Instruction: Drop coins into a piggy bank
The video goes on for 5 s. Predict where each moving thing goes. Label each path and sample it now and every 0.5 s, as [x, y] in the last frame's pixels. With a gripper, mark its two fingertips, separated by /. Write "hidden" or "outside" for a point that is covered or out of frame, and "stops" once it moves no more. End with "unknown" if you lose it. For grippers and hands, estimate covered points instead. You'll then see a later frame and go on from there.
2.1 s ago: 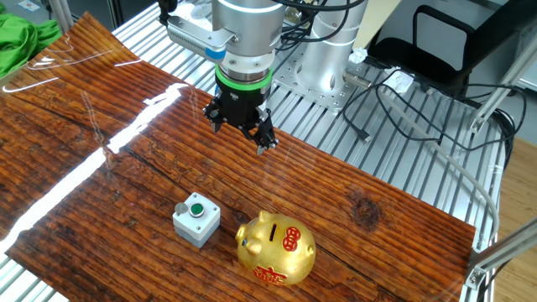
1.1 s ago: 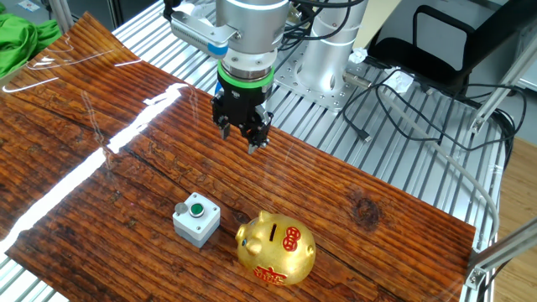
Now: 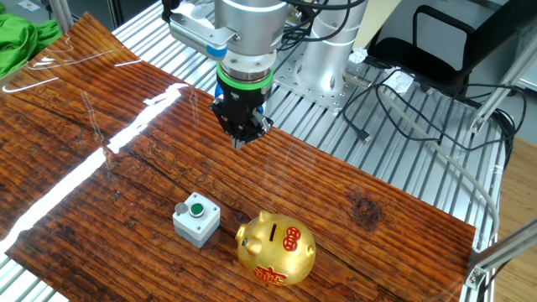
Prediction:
gripper: [238, 145]/[238, 145] [237, 146]/[237, 146] [232, 151]/[232, 151] [221, 159]/[221, 159] [210, 169]/[210, 169] [200, 179]/[200, 179] [194, 186]/[194, 186] [186, 193]/[186, 193] [185, 198]/[185, 198] stops

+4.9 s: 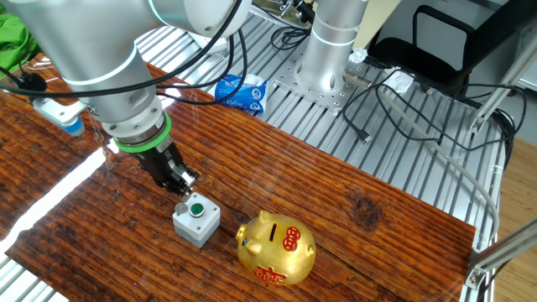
gripper: [186, 199]/[186, 199] [186, 198]/[186, 198] [186, 198]/[186, 198] [185, 199]/[185, 199] [186, 198]/[186, 198] [186, 198]/[186, 198] [183, 199]/[183, 199] [183, 199]/[183, 199] [181, 202]/[181, 202] [180, 205]/[180, 205] [180, 209]/[175, 206]

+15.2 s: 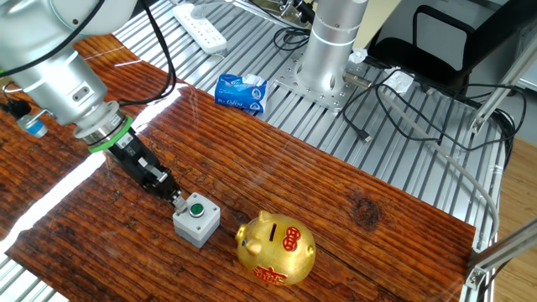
small silver coin: [181, 208] [181, 208] [182, 208] [184, 208] [185, 207] [187, 205] [199, 205] [224, 208] [248, 212] [258, 215] [260, 216]
gripper: [185, 207]/[181, 206] [186, 208]/[182, 206] [185, 207]/[183, 207] [185, 208]/[185, 208] [188, 206]/[187, 206] [188, 203]/[188, 203] [204, 204]/[204, 203] [234, 205]/[234, 205] [249, 208]/[249, 208] [260, 211]/[259, 211] [261, 211]/[260, 211]

